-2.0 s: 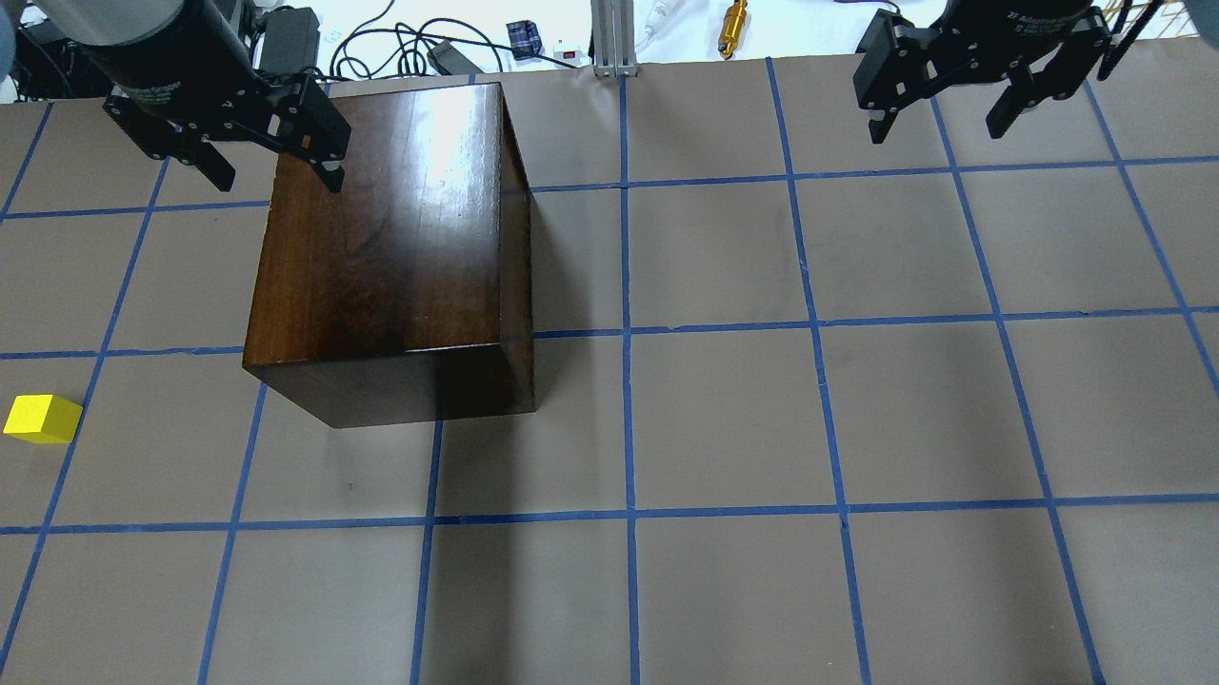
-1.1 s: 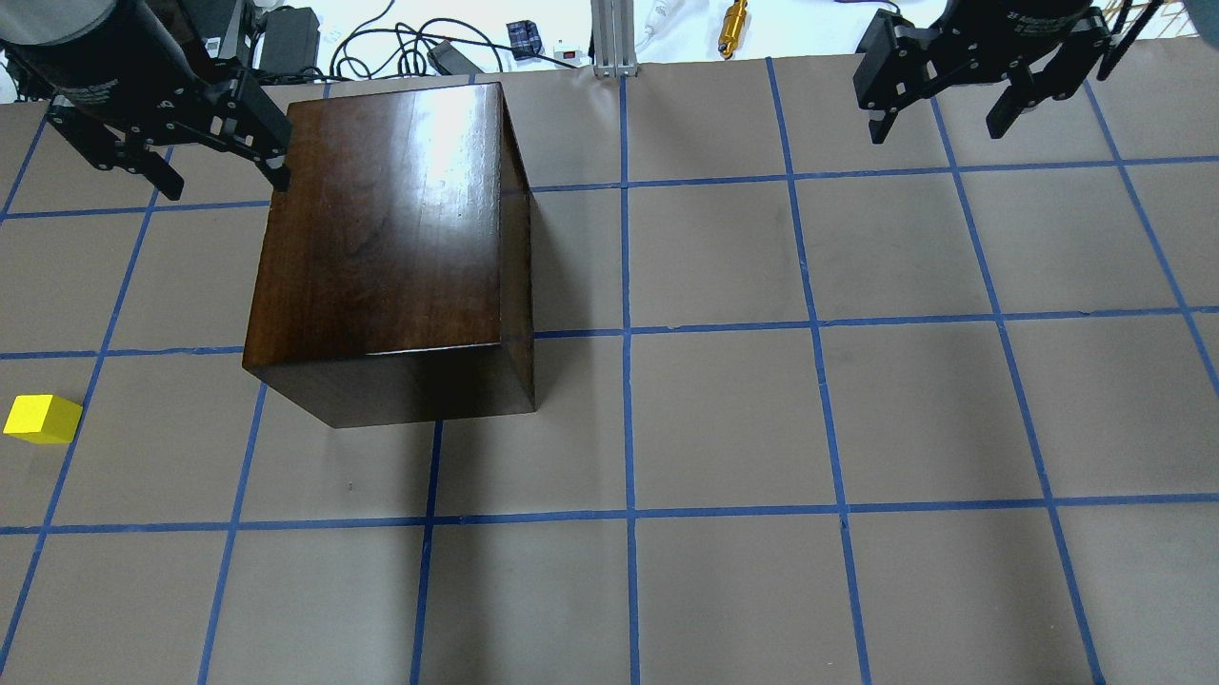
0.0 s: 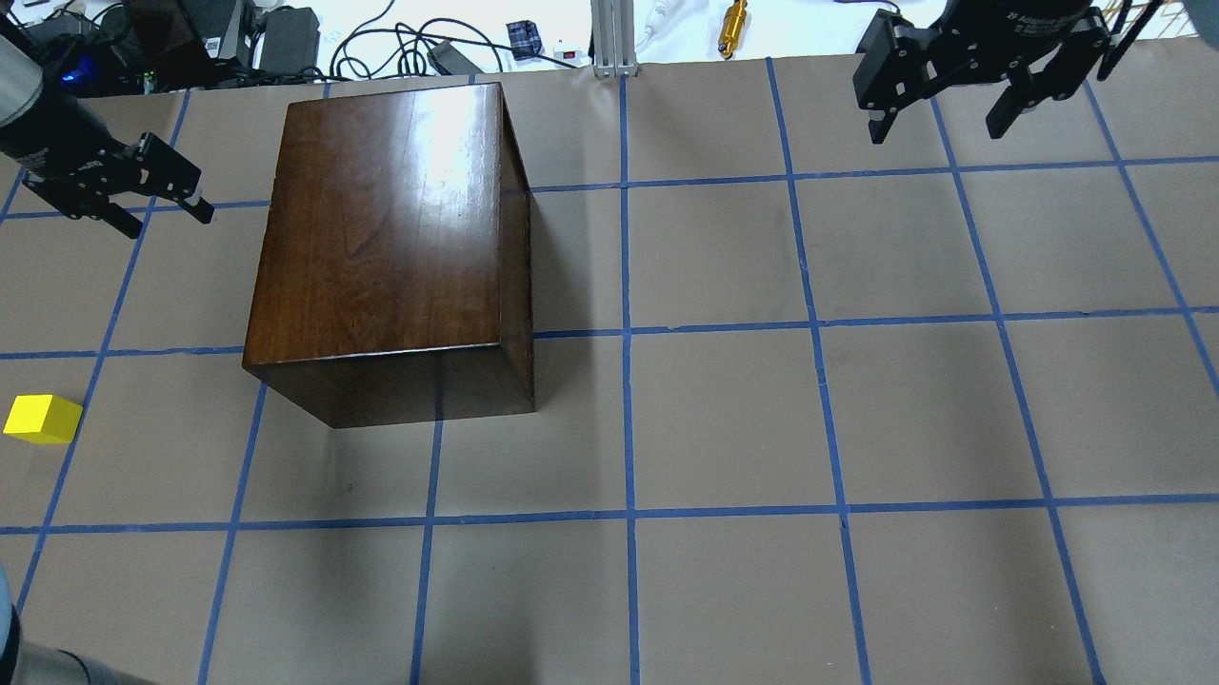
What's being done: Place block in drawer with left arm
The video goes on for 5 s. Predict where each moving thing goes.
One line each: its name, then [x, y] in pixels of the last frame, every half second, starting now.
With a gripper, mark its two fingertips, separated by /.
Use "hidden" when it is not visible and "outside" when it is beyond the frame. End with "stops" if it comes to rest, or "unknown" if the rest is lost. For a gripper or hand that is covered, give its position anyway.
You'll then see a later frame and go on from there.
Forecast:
robot's left gripper: [143, 232]/[210, 219] [168, 259]/[230, 246] [191, 271]/[250, 257] [202, 273]/[259, 259] [210, 266]/[266, 251] [222, 270]/[276, 252] [227, 273]/[280, 256] [230, 276]/[283, 260] [223, 275]/[276, 259] [217, 276]/[270, 261] [201, 278]/[254, 263]

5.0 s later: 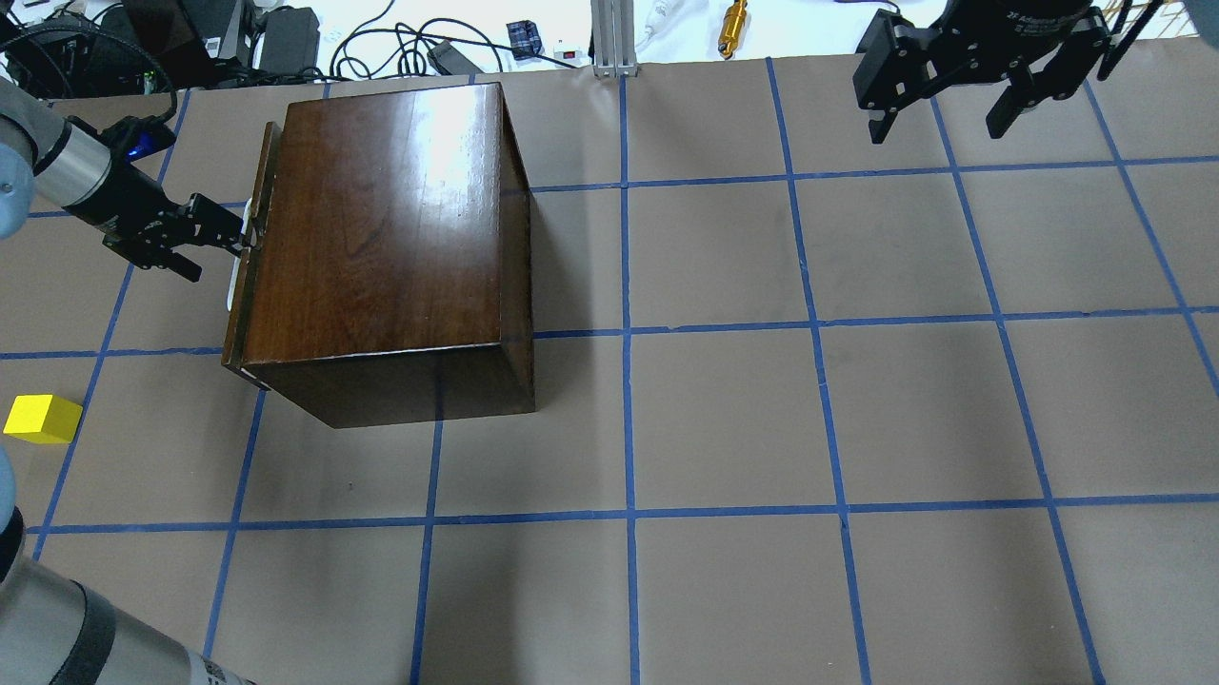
wooden drawer with white handle: [335, 257] [303, 259] [276, 261] [258, 262] stops
robot's left gripper: [201, 278]/[254, 263] [173, 283]/[226, 265] [145, 292]/[197, 271] [124, 298]/[176, 275] [119, 298]/[172, 274] [118, 296]/[170, 272] [91, 272]/[147, 248] [1, 272]/[58, 270] outside outside outside

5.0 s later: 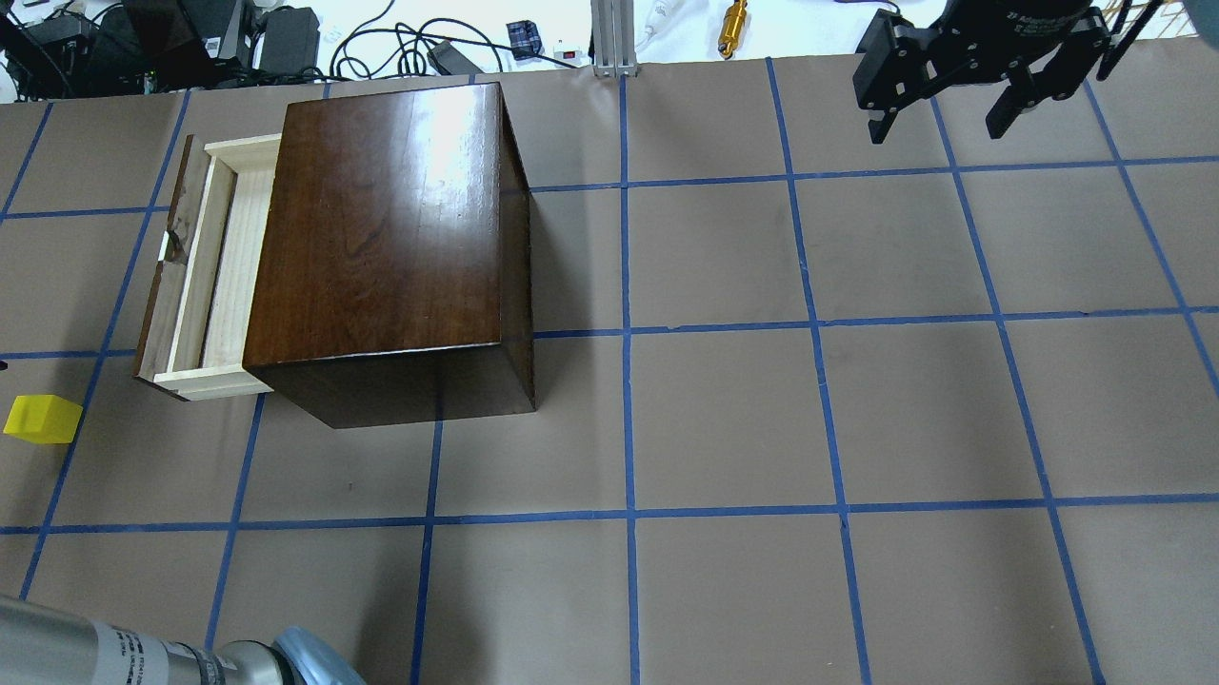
yellow block: [42, 419] [42, 419] [42, 419] [42, 419] [42, 419] [42, 419] [42, 419] [42, 421] [42, 422] [31, 415] [9, 381]
robot's left gripper: outside [19, 378]/outside [34, 386]/[5, 451] [40, 392]/[11, 455] [44, 395]/[17, 458] [48, 396]/[21, 459] [55, 401]/[29, 463] [54, 406]/[32, 457] [54, 413]/[38, 449] [47, 409]/[31, 445] [4, 376]/outside

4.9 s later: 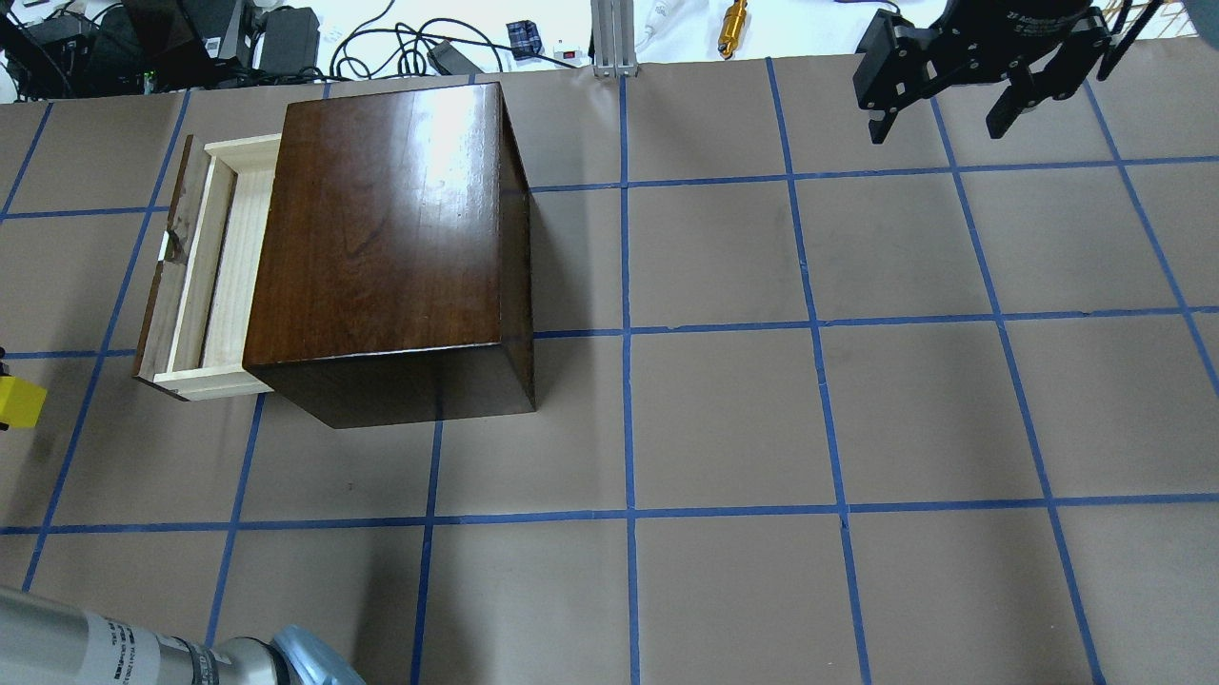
yellow block: [11, 401] [1, 328] [57, 267] [124, 208] [168, 210] [195, 222] [212, 242] [220, 249] [231, 264] stops
robot's left gripper: [18, 389]/[1, 427] outside [46, 220]/[30, 260] [144, 193]/[129, 231] [189, 207]/[175, 244] [209, 225]/[196, 261] [225, 241]/[213, 276] [236, 251]/[225, 286] [239, 247]/[226, 287] [222, 225]/[210, 274] [192, 177]/[197, 227]

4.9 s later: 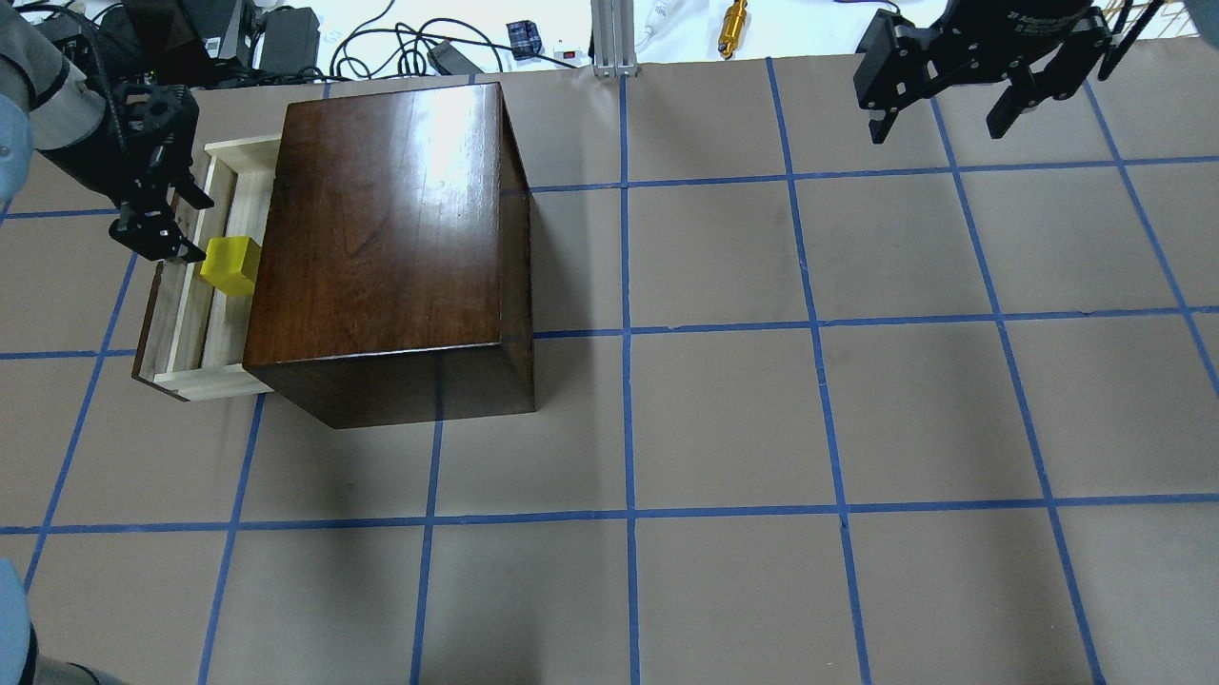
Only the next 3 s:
robot's left gripper: [192, 189]/[191, 239] [228, 154]/[256, 204] [254, 152]/[318, 187] [267, 172]/[352, 190] [262, 203]/[359, 197] [284, 225]/[383, 207] [282, 216]/[382, 205]

